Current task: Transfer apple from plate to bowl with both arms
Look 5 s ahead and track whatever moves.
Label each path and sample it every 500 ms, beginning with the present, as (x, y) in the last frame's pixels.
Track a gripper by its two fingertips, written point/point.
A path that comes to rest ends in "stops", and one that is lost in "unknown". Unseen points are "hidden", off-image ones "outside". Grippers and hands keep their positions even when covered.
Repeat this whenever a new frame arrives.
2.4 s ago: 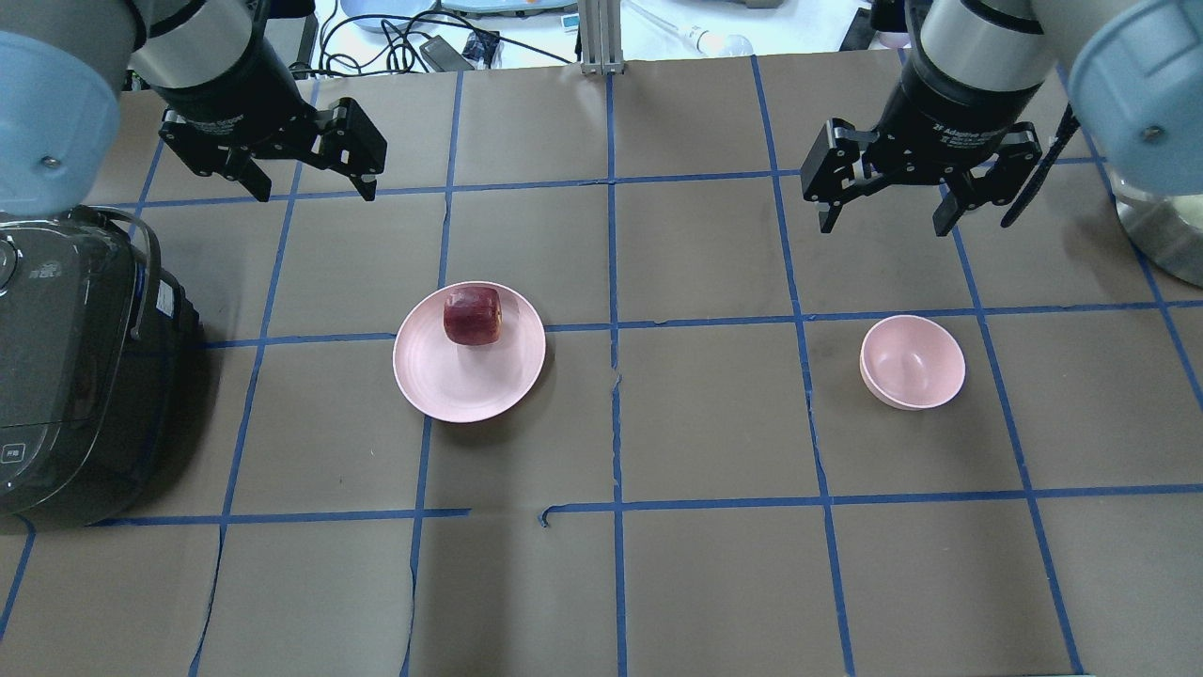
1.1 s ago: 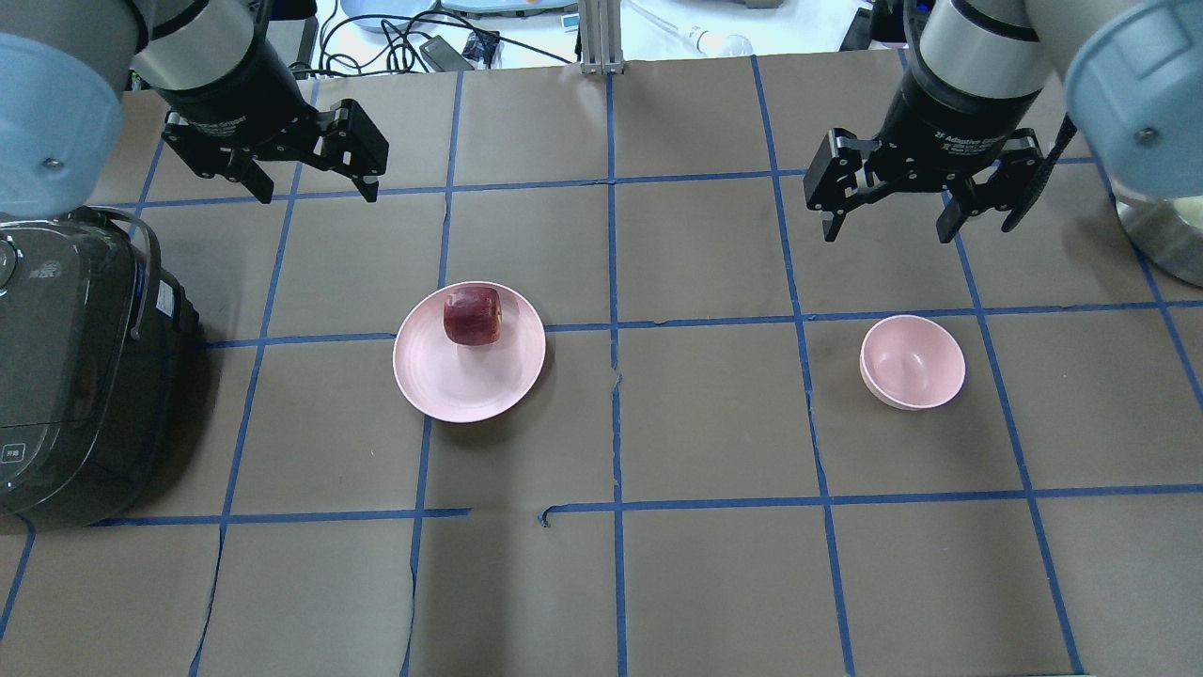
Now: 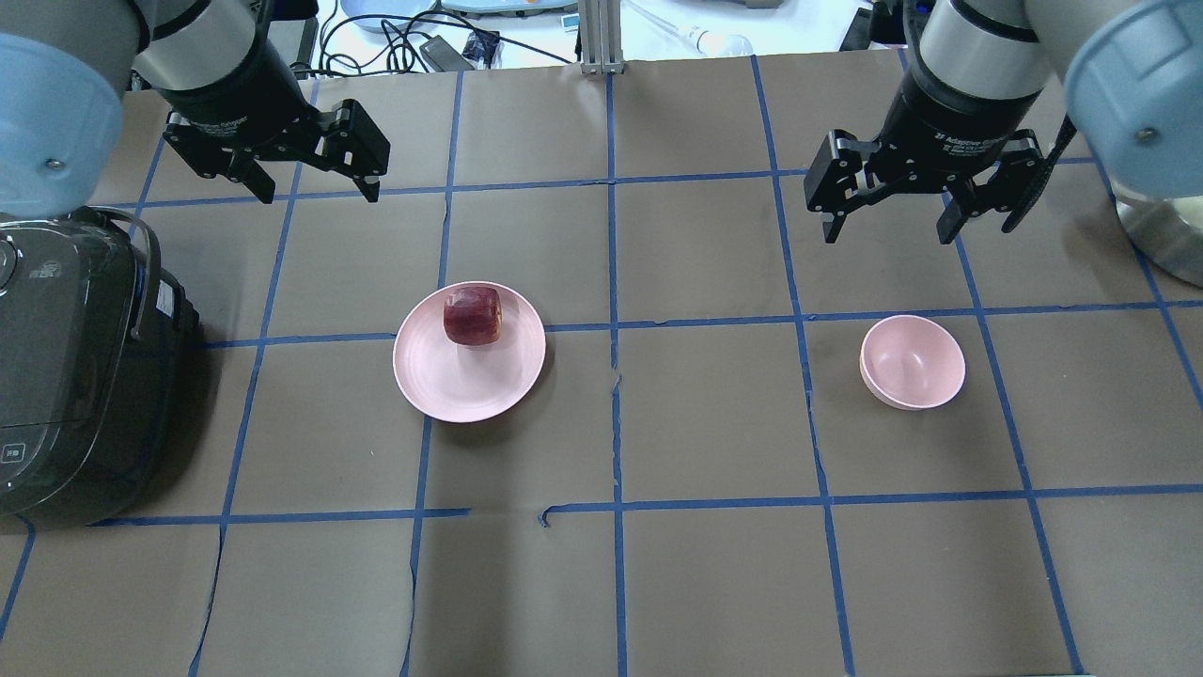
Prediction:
small pink bowl: (912, 363) (912, 363) (912, 363) (912, 363) (912, 363) (912, 363) (912, 363) (910, 363) (896, 362) (839, 355) (759, 363)
robot's left gripper: (277, 196)/(372, 194) (277, 197)/(373, 194) (277, 196)/(372, 194) (277, 197)/(373, 194) (280, 205)/(375, 202) (299, 229)/(391, 225) (364, 266)/(445, 261) (398, 308)/(470, 304) (422, 315)/(490, 310) (432, 322)/(497, 317) (442, 325)/(500, 322)
robot's right gripper: (832, 234)/(936, 235) (833, 235)/(936, 233) (834, 231)/(937, 229) (844, 233)/(947, 231) (903, 231)/(998, 227) (955, 282)/(1033, 280) (923, 330)/(992, 328) (914, 357)/(974, 353) (939, 364)/(947, 363) (912, 354)/(915, 354) (783, 367)/(786, 368)

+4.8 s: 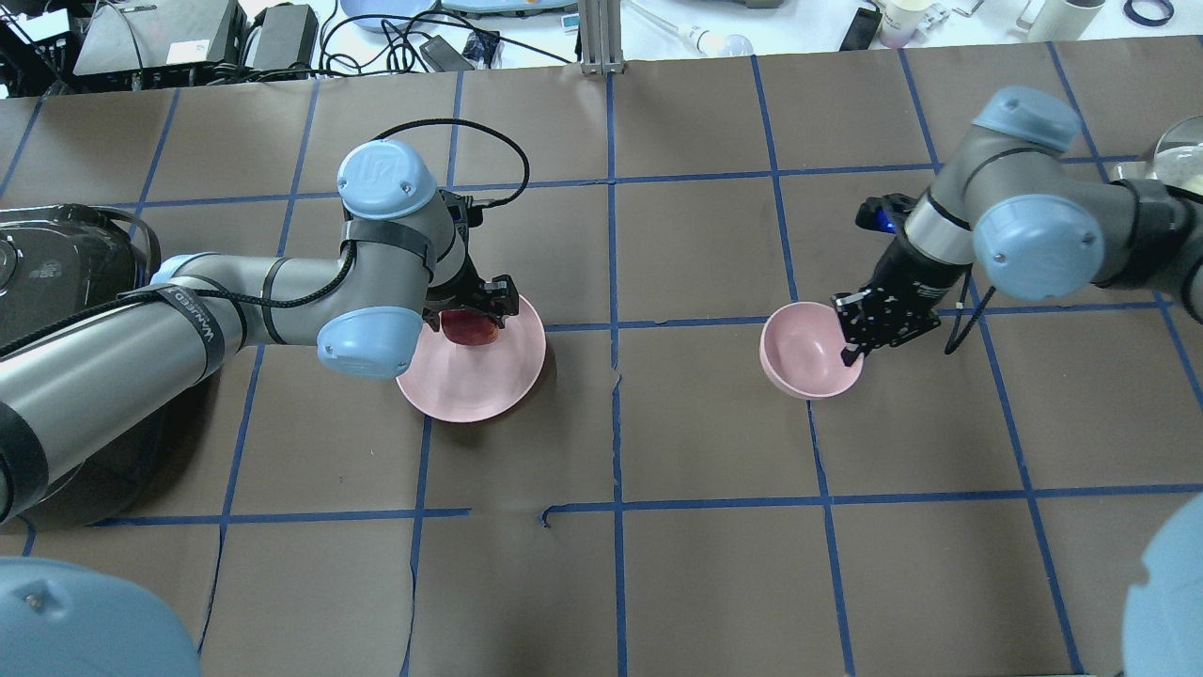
red apple: (472, 316) (468, 316) (464, 310) (466, 298) (500, 283) (566, 297) (649, 339) (685, 366) (687, 382) (688, 397) (688, 397)
small pink bowl: (810, 352) (706, 375) (682, 387) stops
robot's left gripper: (439, 325)/(500, 321) (445, 325)/(495, 323) (443, 317)/(493, 315) (443, 304)/(494, 301) (476, 290)/(529, 284) (568, 300)/(622, 288) (634, 350)/(688, 335) (657, 380)/(711, 365) (652, 390)/(708, 375) (611, 373)/(682, 357) (527, 336)/(603, 320)
robot's right gripper: (855, 356)/(858, 357) (744, 379)/(747, 379) (726, 394)/(729, 394) (710, 363)/(751, 365) (776, 253)/(857, 260) (853, 200)/(951, 203) (863, 187)/(966, 190) (867, 192)/(973, 196) (860, 217)/(966, 220) (846, 234)/(952, 234) (843, 237)/(950, 236)

